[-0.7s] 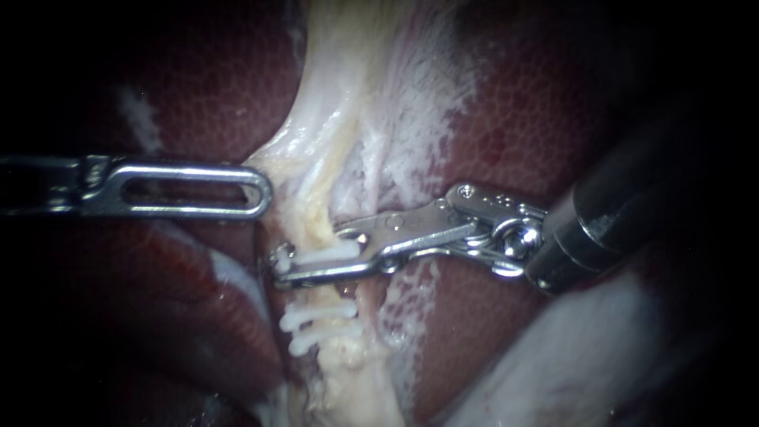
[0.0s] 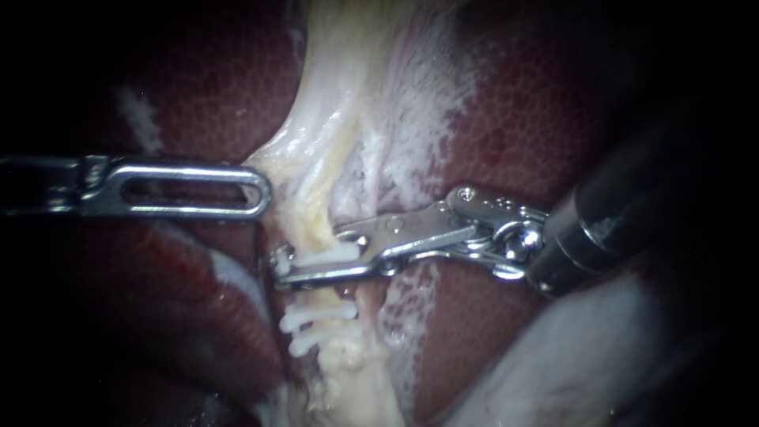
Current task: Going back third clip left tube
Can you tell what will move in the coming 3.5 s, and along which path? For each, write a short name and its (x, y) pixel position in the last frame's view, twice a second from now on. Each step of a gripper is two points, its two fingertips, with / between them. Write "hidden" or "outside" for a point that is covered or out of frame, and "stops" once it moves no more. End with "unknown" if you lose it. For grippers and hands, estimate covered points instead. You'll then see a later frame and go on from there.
white surgical clip: (319, 257) (319, 255) (319, 252) (320, 251) (321, 250) (328, 251) (343, 252) (356, 251)
pale yellow duct: (318, 227) (319, 226) (320, 225) (321, 223) (323, 222) (330, 222) (345, 224) (357, 224)
left gripper: (272, 193)/(267, 189) (273, 190)/(268, 186) (274, 187)/(269, 184) (275, 183)/(270, 180) (277, 179)/(272, 176) (285, 180)/(279, 178) (302, 185)/(297, 183) (326, 195)/(320, 192)
right gripper: (277, 254)/(277, 283) (310, 242)/(317, 292) (342, 230)/(357, 301) (403, 211)/(419, 294) (466, 191)/(480, 281) stops

